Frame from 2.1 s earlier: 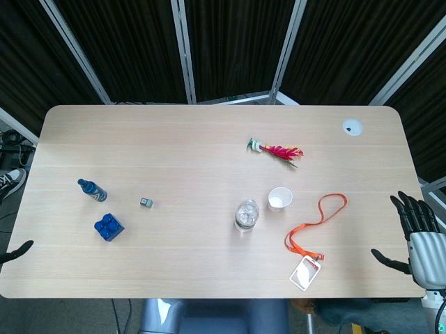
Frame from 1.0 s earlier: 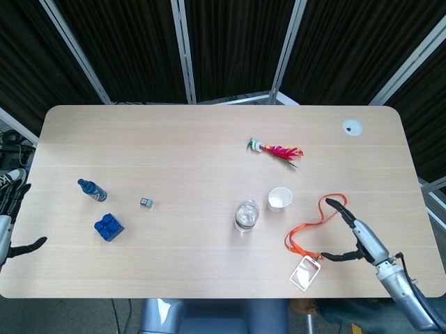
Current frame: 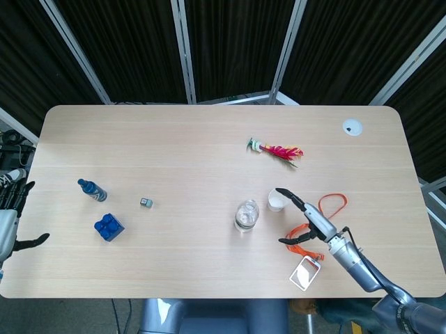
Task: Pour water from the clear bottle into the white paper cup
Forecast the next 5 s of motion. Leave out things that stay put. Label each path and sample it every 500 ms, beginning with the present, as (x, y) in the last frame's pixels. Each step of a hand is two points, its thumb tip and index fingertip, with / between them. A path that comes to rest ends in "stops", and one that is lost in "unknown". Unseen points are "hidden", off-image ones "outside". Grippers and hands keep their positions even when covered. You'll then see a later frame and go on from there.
clear plastic bottle: (247, 216) (247, 216) (247, 216) (247, 216) (247, 216) (248, 216) (255, 214) (296, 201) (320, 195) (324, 194) (321, 192)
right robot hand: (279, 240)/(275, 189) (257, 235)/(252, 185) (244, 232)/(240, 185) (241, 235)/(236, 189) (238, 231)/(235, 187) (236, 223)/(232, 203) (242, 219)/(240, 205) (282, 207)/(281, 189) (309, 202)/(308, 182) (317, 202)/(315, 181) (316, 201)/(312, 178)

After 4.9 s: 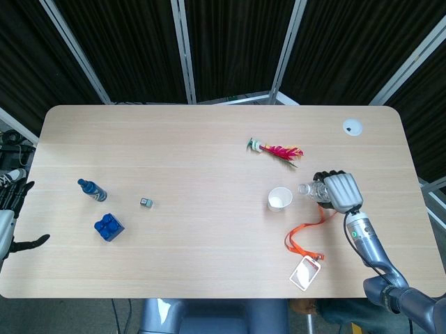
clear plastic bottle: (322, 192) (315, 189) (318, 187) (323, 186) (323, 185) (325, 184) stops
right robot hand: (317, 202)/(314, 178) (311, 199)/(305, 175) (311, 198)/(305, 173) (315, 197)/(308, 170) (315, 196)/(307, 170) (316, 196)/(309, 170) stops

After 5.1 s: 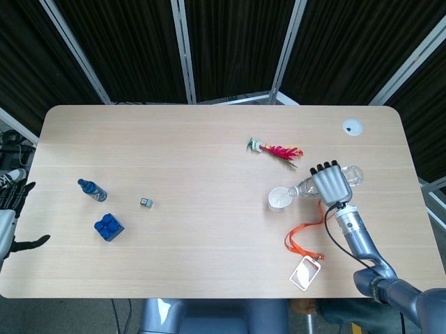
clear plastic bottle: (328, 182) (325, 184) (316, 185) (310, 198) (280, 220) (253, 233) (250, 237) stops
left robot hand: (50, 236)/(36, 182) (51, 236)/(36, 183) (51, 237)/(37, 184) (51, 238)/(38, 184) (52, 238)/(38, 184) (52, 236)/(39, 183) (54, 236)/(42, 184) (55, 237)/(43, 185) (55, 237)/(45, 185) stops
right robot hand: (318, 194)/(311, 169) (317, 195)/(310, 169) (312, 196)/(308, 171) (298, 206)/(296, 186) (268, 230)/(264, 213) (245, 245)/(240, 229) (242, 250)/(236, 234) (241, 249)/(236, 234) (242, 251)/(235, 231) (247, 253)/(235, 218) (255, 258)/(242, 211)

